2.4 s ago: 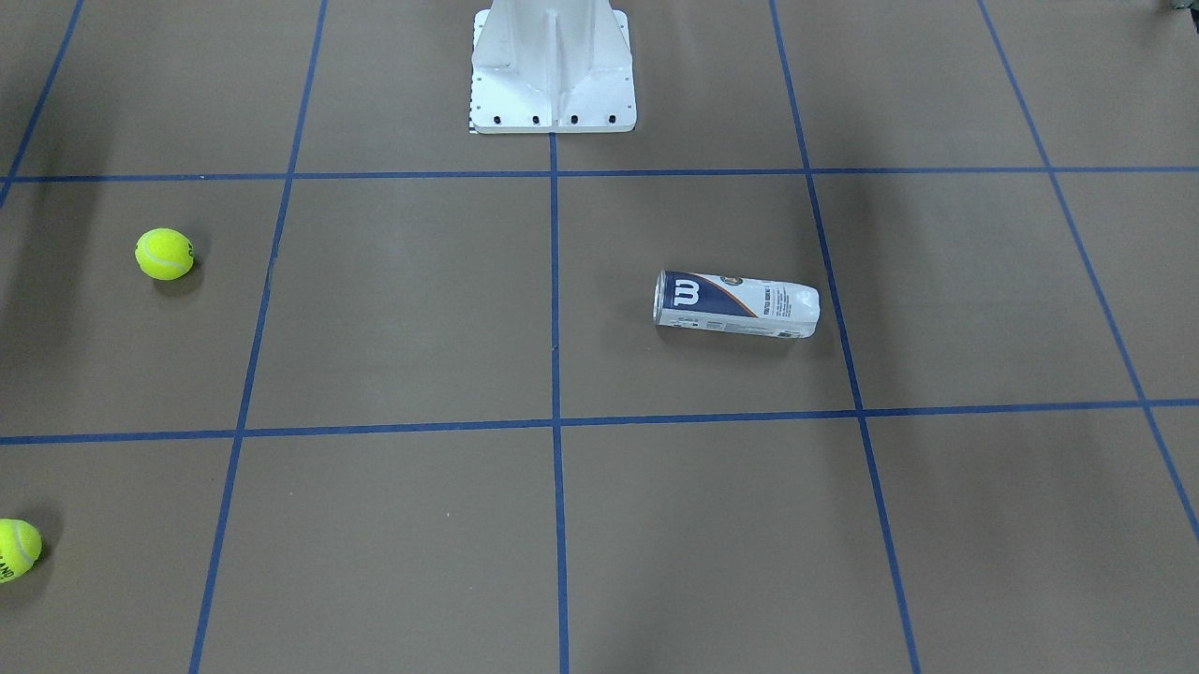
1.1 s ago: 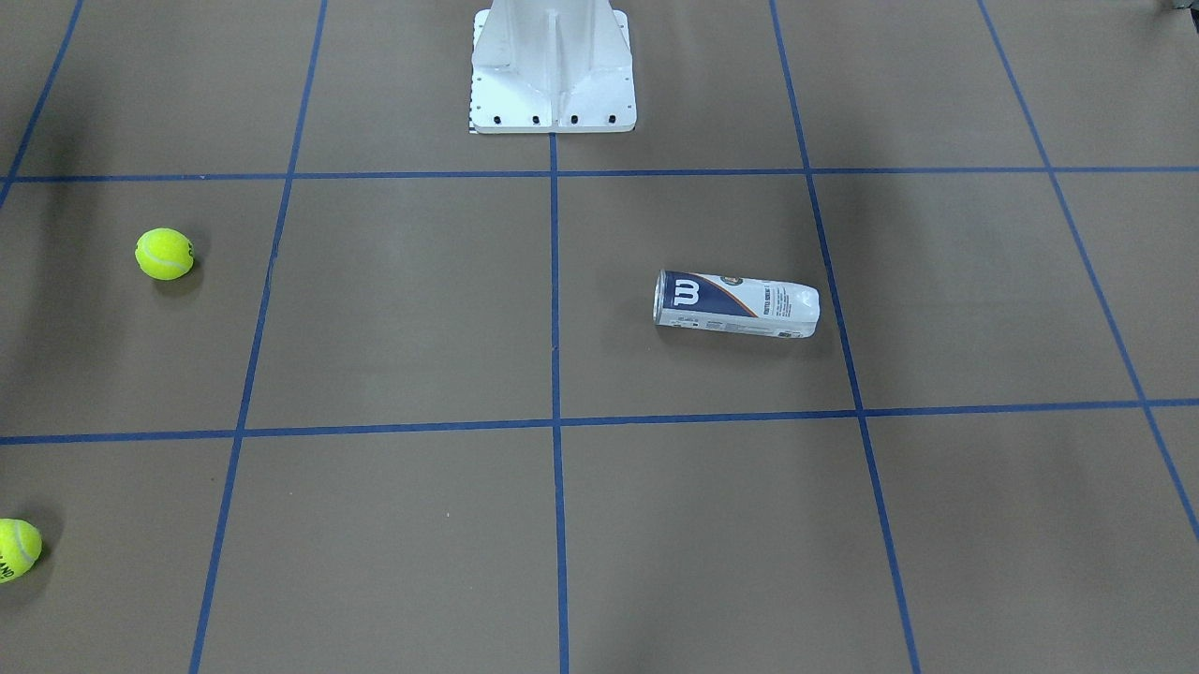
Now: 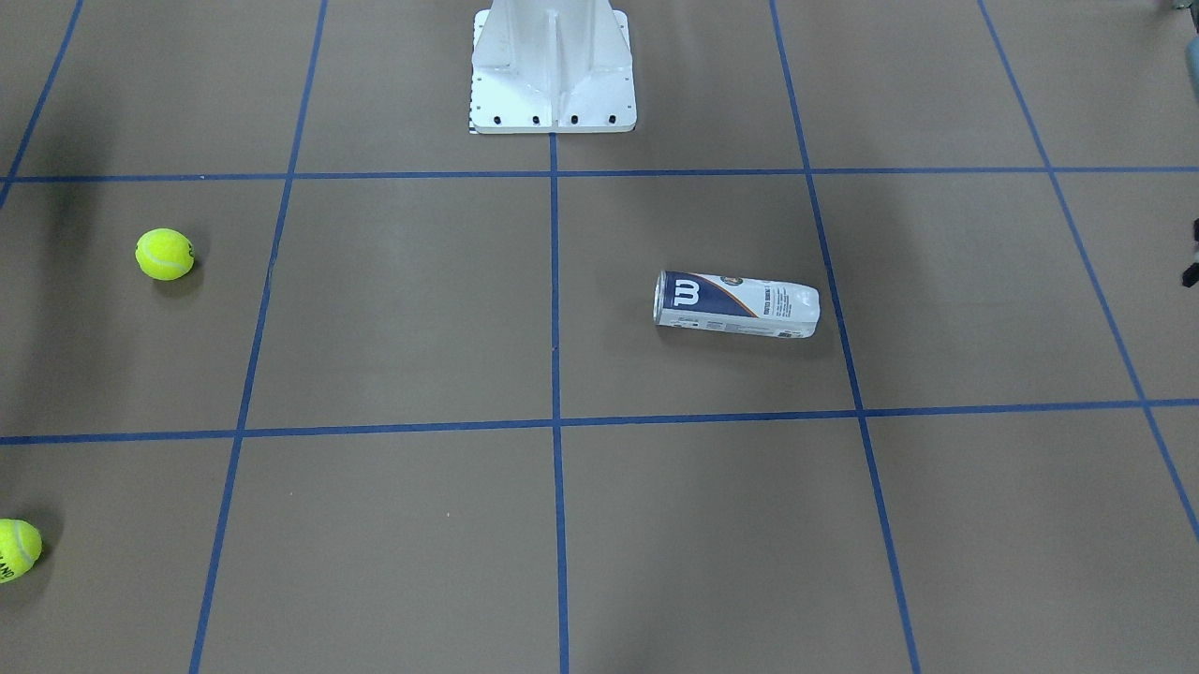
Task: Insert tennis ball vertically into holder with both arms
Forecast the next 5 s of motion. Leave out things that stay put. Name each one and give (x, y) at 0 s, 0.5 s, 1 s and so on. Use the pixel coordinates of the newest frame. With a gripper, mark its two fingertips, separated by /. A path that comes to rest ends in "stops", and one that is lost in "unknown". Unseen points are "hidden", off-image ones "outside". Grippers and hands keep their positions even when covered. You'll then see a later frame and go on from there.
white and blue tennis ball can: (736, 305) (736, 305) (736, 305) (736, 305) (736, 305) (736, 305) (736, 305) (737, 301) (738, 296) (697, 266) (651, 232)
robot's left gripper: outside/(1197, 282) (1076, 382)/(997, 323) (840, 373)/(795, 312) (727, 335)/(714, 279) (687, 313)/(685, 262) (676, 306)/(676, 255) (667, 315)/(667, 265) (664, 316)/(665, 268) (666, 318)/(667, 276) (651, 300)/(652, 261) (602, 248)/(593, 209)

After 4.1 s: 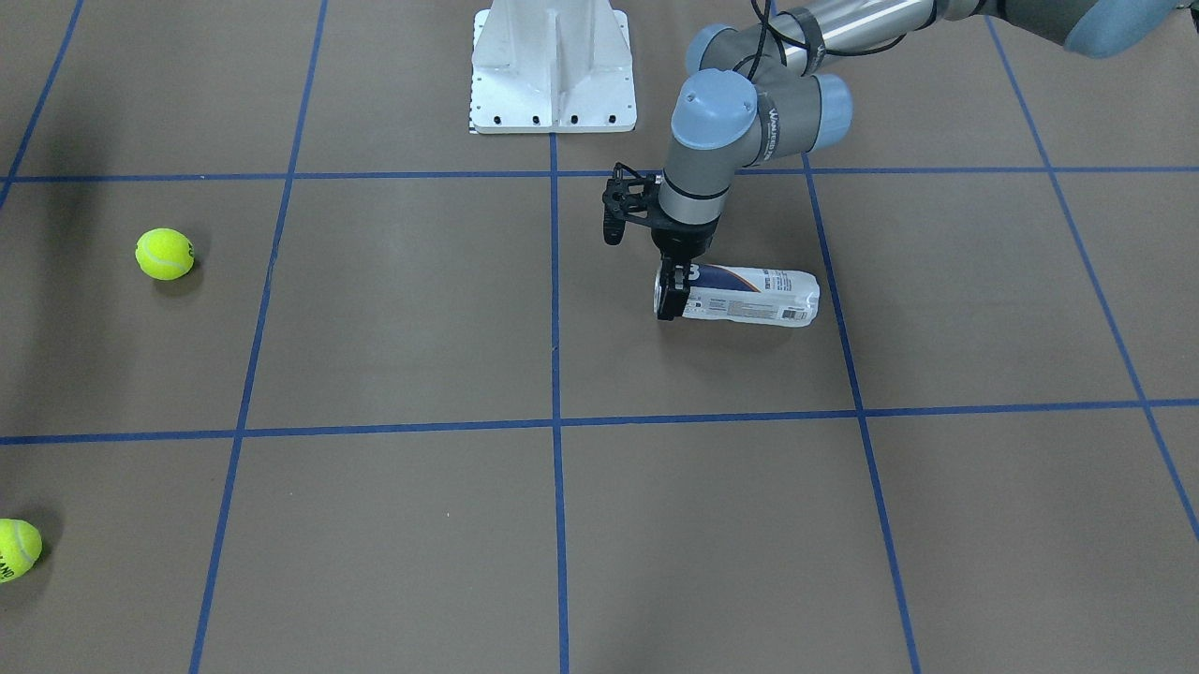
white and blue tennis ball can: (738, 296) (692, 262) (646, 229) (588, 225) (525, 256) (547, 313) (558, 345) (553, 341) stops
robot's left gripper: (666, 317)/(667, 277) (648, 296)/(649, 257) (594, 242)/(585, 203) (542, 210)/(516, 166) (519, 252)/(473, 201) (558, 320)/(508, 270) (571, 359)/(526, 313) (547, 346)/(506, 300) (549, 346)/(507, 300) (569, 352)/(517, 297) (573, 354)/(521, 299)

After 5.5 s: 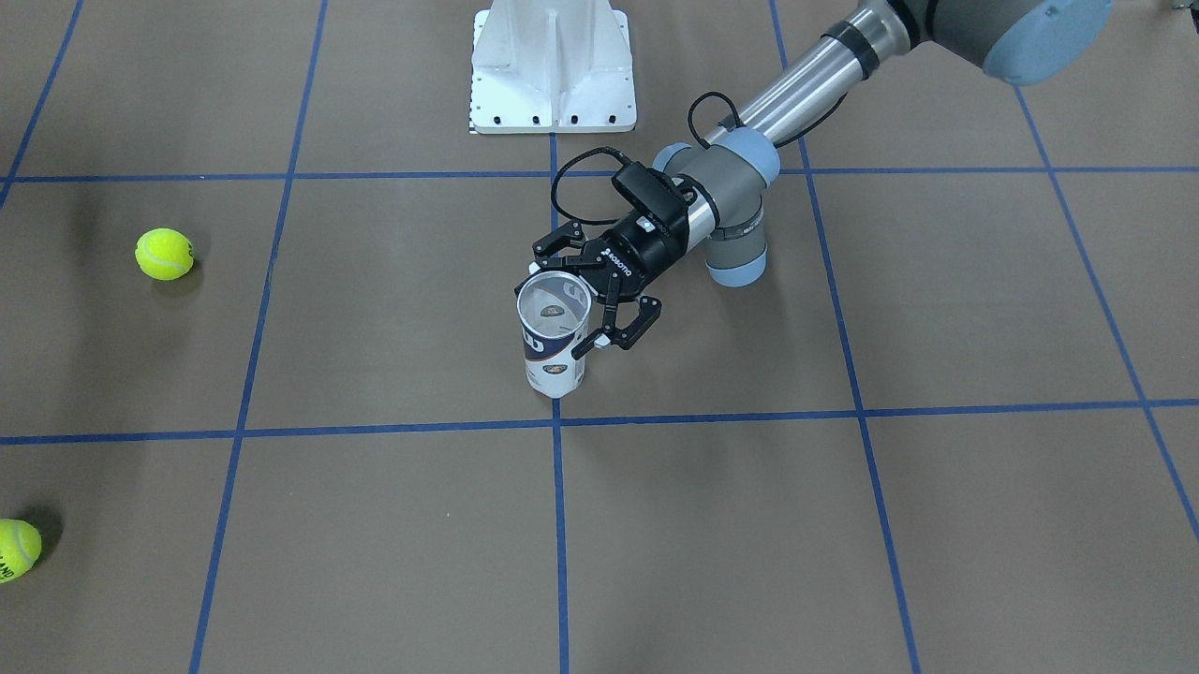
yellow tennis ball: (165, 255) (165, 255) (165, 255) (171, 255) (184, 255) (211, 256) (283, 259) (361, 263) (456, 265) (527, 265) (556, 277)
robot's right gripper: outside (131, 266)/(56, 267) (184, 254)/(113, 251) (192, 259)/(120, 255) (195, 261)/(141, 260) (240, 270)/(190, 273) (312, 287)/(258, 289) (411, 261)/(350, 258) (531, 277)/(464, 269) (589, 277)/(522, 269) (602, 272)/(521, 262)

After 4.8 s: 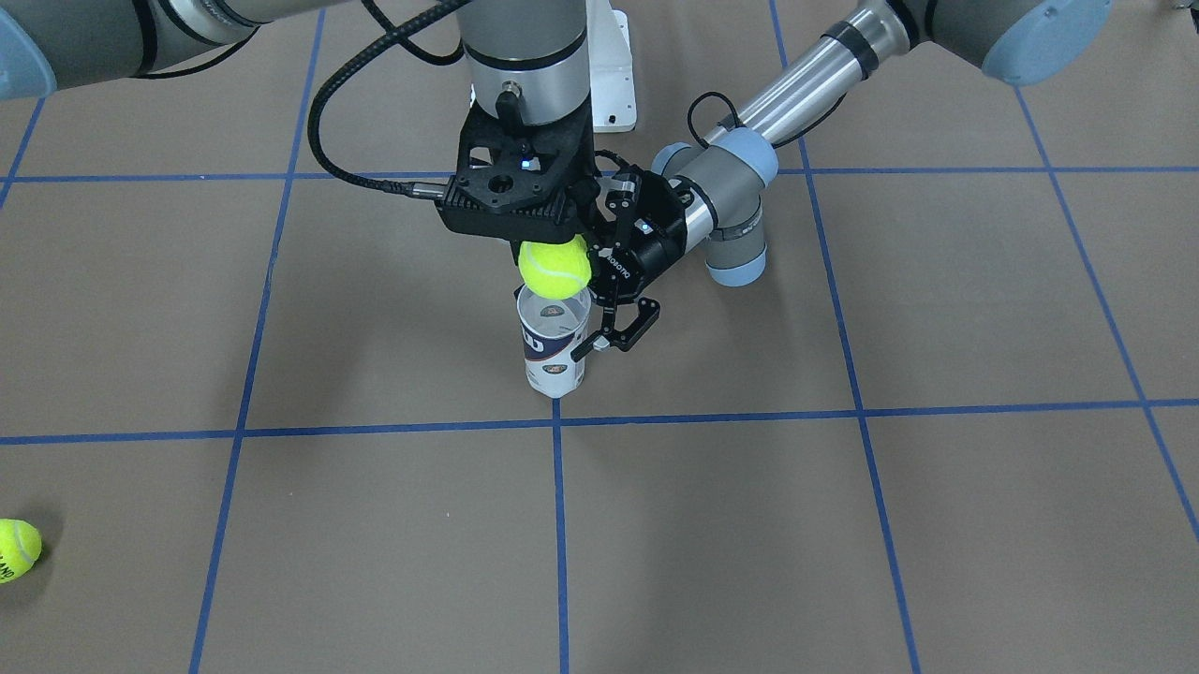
yellow tennis ball: (555, 264) (558, 290) (560, 307) stops
yellow tennis ball with black lettering: (11, 550) (11, 550) (11, 550) (11, 550) (11, 550) (9, 550) (6, 549) (4, 549) (4, 549) (149, 473) (310, 389)
robot's right gripper: (595, 273)/(527, 265) (608, 269)/(514, 258) (605, 269)/(511, 259) (474, 345)/(374, 344) (193, 491)/(82, 514) (52, 586)/outside (13, 572)/outside (34, 548)/outside (40, 540)/outside (132, 519)/(67, 529) (344, 414)/(283, 414)

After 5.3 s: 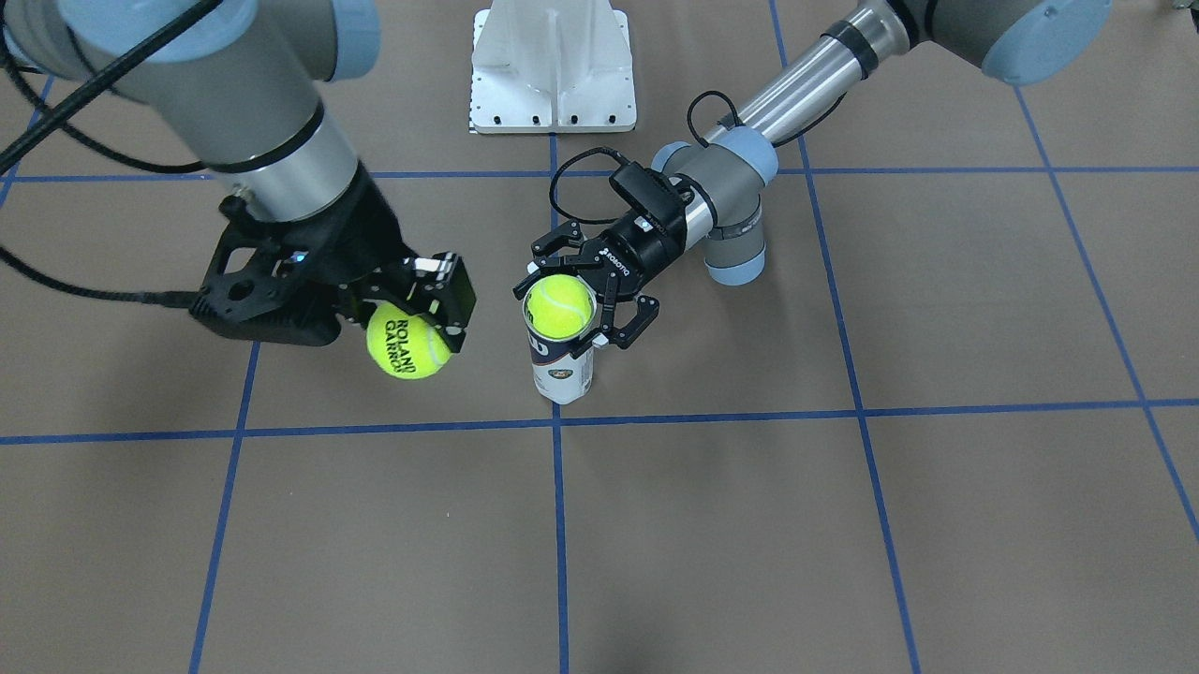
yellow tennis ball with black lettering: (410, 337) (496, 289) (555, 260) (558, 269) (558, 283) (557, 298) (557, 308) (560, 309) (562, 324) (564, 344) (566, 345)
robot's right gripper: (457, 350)/(392, 344) (575, 277)/(510, 266) (592, 277)/(532, 265) (593, 284)/(534, 272) (589, 292)/(528, 284) (590, 298)/(527, 292) (606, 293)/(517, 285) (601, 295)/(522, 288) (567, 322)/(565, 321) (577, 317)/(550, 316) (552, 309)/(452, 306)

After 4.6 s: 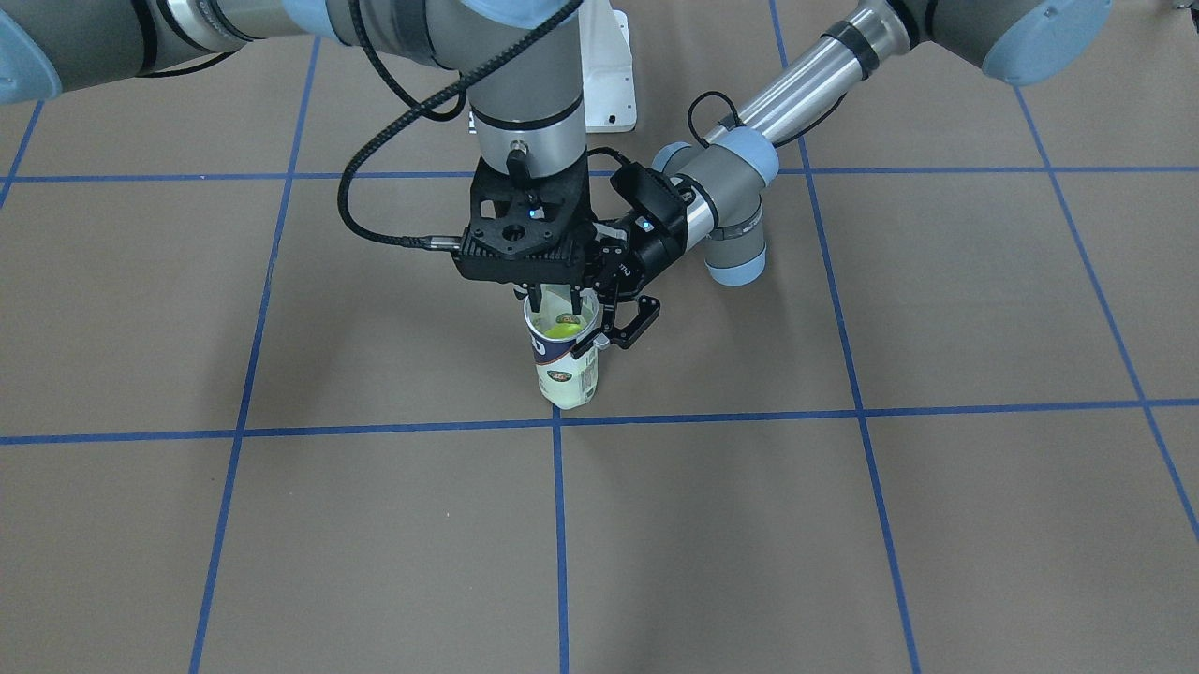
robot's left gripper: (570, 353)/(519, 298) (570, 345)/(515, 287) (615, 361)/(550, 300) (792, 411)/(716, 361) (959, 425)/(876, 379) (1167, 446)/(1064, 394) outside/(1179, 388) outside outside outside outside
robot's right gripper: (575, 311)/(537, 309) (529, 319)/(427, 318) (349, 395)/(240, 400) (66, 435)/outside outside outside outside outside outside outside outside

